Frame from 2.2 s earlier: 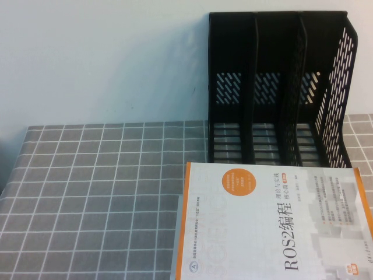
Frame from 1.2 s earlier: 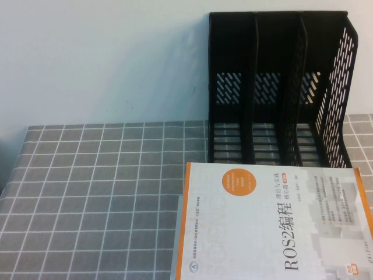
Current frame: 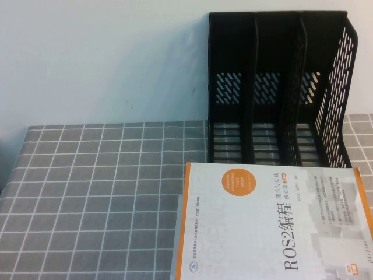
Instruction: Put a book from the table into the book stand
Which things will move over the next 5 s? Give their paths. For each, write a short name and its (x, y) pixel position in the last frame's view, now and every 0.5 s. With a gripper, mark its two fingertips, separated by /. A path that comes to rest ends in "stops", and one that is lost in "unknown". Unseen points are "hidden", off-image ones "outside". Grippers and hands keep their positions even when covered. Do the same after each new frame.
white and orange ROS2 book: (276, 226) (276, 226) (276, 226) (276, 226) (276, 226) (276, 226) (276, 226) (261, 229) (249, 231) (244, 232) (240, 233)
robot's left gripper: outside outside outside outside outside outside (103, 208)/(103, 208) (121, 202)/(121, 202) (119, 205)/(136, 187) (134, 208)/(144, 187) (164, 219)/(175, 199)
robot's right gripper: outside outside outside outside outside outside outside (362, 203)/(362, 203) (339, 212)/(339, 212) stops

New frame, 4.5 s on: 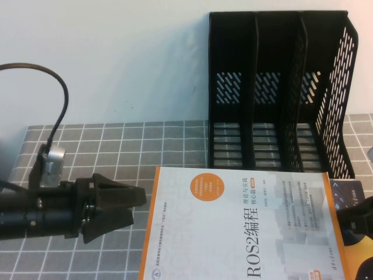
white and orange ROS2 book: (244, 232) (240, 233) (237, 234) (226, 229) (199, 177) (199, 68) (186, 55) (194, 70) (208, 85) (222, 96) (228, 93)
robot's left gripper: (134, 208)/(144, 187) (164, 219)/(175, 199) (165, 222)/(176, 205) (168, 217)/(170, 214) (134, 163)/(136, 159) (149, 9)/(154, 5) (135, 3)/outside (178, 34)/(185, 32) (195, 57)/(202, 56) (188, 33)/(215, 28) outside
robot's right gripper: (339, 215)/(339, 215) (339, 215)/(339, 215) (333, 215)/(333, 215) (334, 218)/(334, 218) outside outside outside outside outside outside outside

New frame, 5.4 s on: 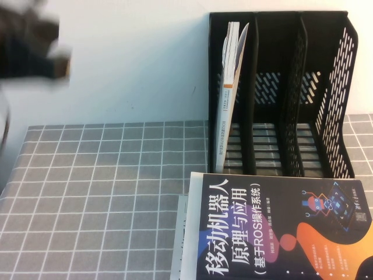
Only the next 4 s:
white and orange ROS2 book: (229, 93) (230, 93) (233, 94) (238, 98) stops
robot's left gripper: (60, 36)/(61, 36) (53, 135)/(53, 135) (53, 138)/(53, 138) outside outside outside stops

